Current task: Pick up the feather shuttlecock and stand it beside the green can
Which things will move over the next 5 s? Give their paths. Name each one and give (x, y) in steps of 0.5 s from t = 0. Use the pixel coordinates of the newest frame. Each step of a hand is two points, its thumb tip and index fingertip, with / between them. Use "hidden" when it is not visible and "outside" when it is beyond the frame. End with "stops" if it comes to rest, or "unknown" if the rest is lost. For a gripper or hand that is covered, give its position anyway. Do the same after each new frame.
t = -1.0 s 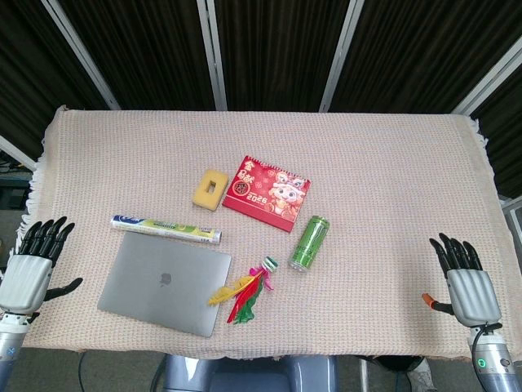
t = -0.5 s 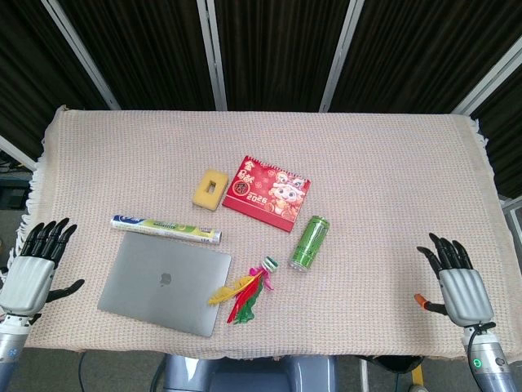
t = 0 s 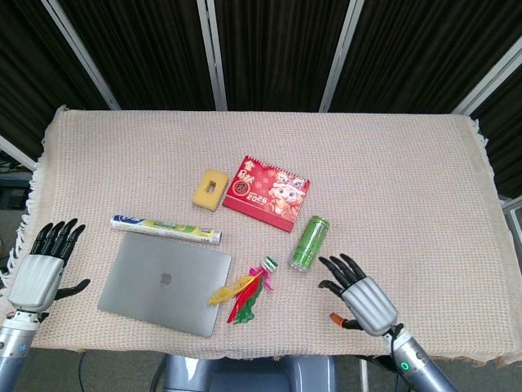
colorful feather shuttlecock: (246, 289) (246, 289) (246, 289) (246, 289) (249, 288) (256, 284) (261, 271) (267, 254) (279, 241) (287, 236) (286, 234)
left robot hand: (89, 281)/(84, 225) (83, 274)/(74, 218) (80, 270)/(70, 215) (79, 268)/(67, 212) (79, 268)/(68, 212) (81, 270)/(71, 214) (83, 270)/(73, 215) (84, 270)/(75, 214) (86, 271)/(77, 215) stops
right robot hand: (331, 315)/(320, 286) (276, 333)/(261, 307) (257, 331)/(240, 306) (246, 327)/(231, 307) (246, 322)/(234, 306) (256, 310)/(245, 294) (261, 290)/(252, 278) (266, 268)/(259, 258) (281, 250)/(275, 238) (305, 241)/(296, 217) (368, 244)/(357, 188)

